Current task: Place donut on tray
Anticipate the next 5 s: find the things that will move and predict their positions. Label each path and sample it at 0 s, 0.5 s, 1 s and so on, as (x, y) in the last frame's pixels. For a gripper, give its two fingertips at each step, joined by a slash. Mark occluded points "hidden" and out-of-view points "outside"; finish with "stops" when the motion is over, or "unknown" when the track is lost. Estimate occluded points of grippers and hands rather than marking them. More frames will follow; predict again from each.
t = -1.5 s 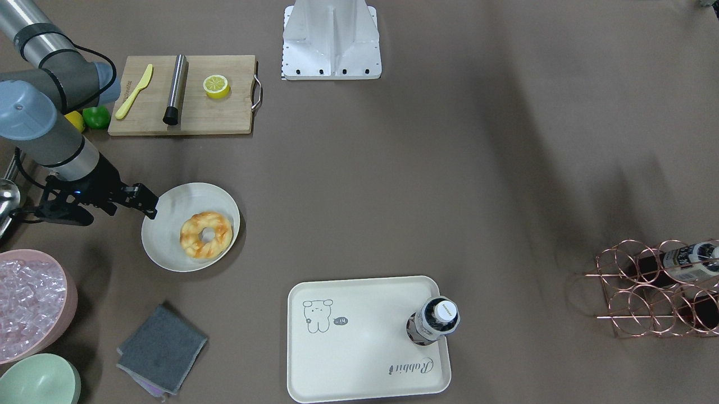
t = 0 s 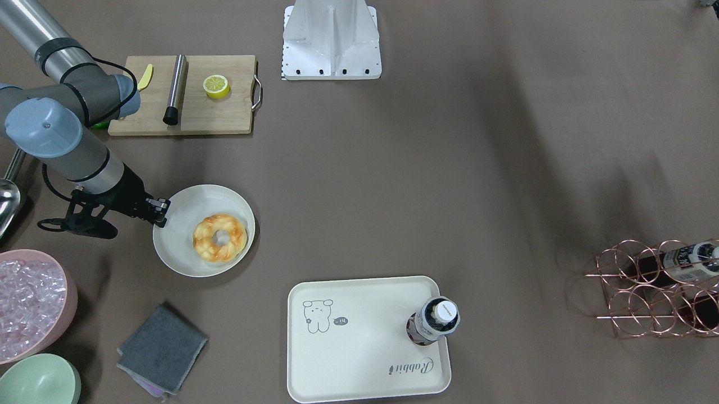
round white plate: (203, 230) (252, 268) (301, 305) (330, 323) (347, 329) (355, 332) stops
golden donut: (220, 239) (266, 280) (312, 321) (340, 340) (355, 344) (363, 347) stops
black robot gripper: (161, 226)/(164, 221) (213, 251)/(217, 246) (265, 276)/(269, 272) (298, 288)/(302, 284) (319, 292)/(323, 288) (305, 283)/(310, 277) (257, 261)/(263, 253) (208, 239)/(215, 228) outside outside outside

